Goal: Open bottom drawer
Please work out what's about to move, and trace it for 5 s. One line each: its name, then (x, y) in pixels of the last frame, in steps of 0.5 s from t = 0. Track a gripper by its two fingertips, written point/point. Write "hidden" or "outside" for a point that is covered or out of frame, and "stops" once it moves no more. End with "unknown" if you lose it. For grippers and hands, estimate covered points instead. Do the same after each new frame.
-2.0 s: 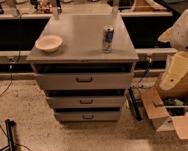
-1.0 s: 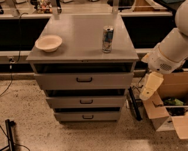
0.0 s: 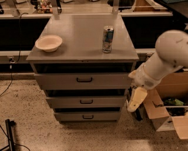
robot gripper: (129, 76)/(130, 111) (124, 78)/(126, 114) (119, 81)/(122, 116) (112, 90)/(115, 125) (108, 91)/(109, 126) (107, 94)/(108, 128) (104, 103)/(105, 134) (103, 110)/(104, 139) (102, 111)/(103, 139) (102, 112)/(102, 139) (101, 113)/(103, 140)

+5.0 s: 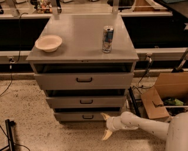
robot gripper: (101, 113)/(103, 140) (101, 114)/(103, 139) (101, 113)/(103, 137) (102, 111)/(105, 134) (106, 110)/(106, 133) (104, 110)/(105, 133) (103, 109)/(105, 132) (104, 109)/(106, 131) (105, 107)/(107, 129) (105, 110)/(106, 125) (105, 113)/(106, 121)

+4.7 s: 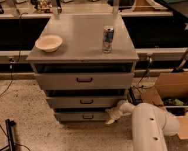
gray bottom drawer with black handle: (87, 115) (87, 116) (87, 117) (87, 118) (87, 118) (87, 118) (87, 118) (87, 118) (87, 119) stops
robot gripper: (105, 110)/(106, 123) (105, 114)/(106, 120) (105, 116)/(106, 120) (105, 116)/(106, 122) (105, 115)/(107, 126) (106, 111)/(109, 132) (105, 114)/(108, 132) (104, 116)/(105, 129) (104, 118)/(104, 127) (103, 120)/(104, 127) (103, 122)/(104, 128)

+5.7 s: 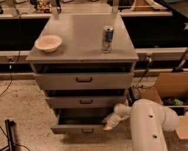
robot gripper: (102, 122)/(103, 129) (102, 119)/(106, 136) (102, 116)/(107, 139) (103, 119)/(106, 134) (104, 119)/(106, 129) (105, 119)/(107, 124) (106, 119)/(107, 120) (105, 120)/(105, 122) (102, 122)/(103, 123) (98, 122)/(99, 124) (97, 123)/(97, 124)

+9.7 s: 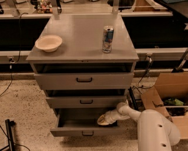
robot gripper: (97, 122)/(98, 124) (95, 124)/(96, 125) (95, 125)/(95, 127) (94, 127)/(95, 128) (95, 128)/(96, 130) (96, 130)/(97, 132) (94, 131)/(95, 133) (92, 129)/(93, 131) (91, 129)/(92, 130) (90, 130)/(91, 131) (88, 131)/(89, 132)

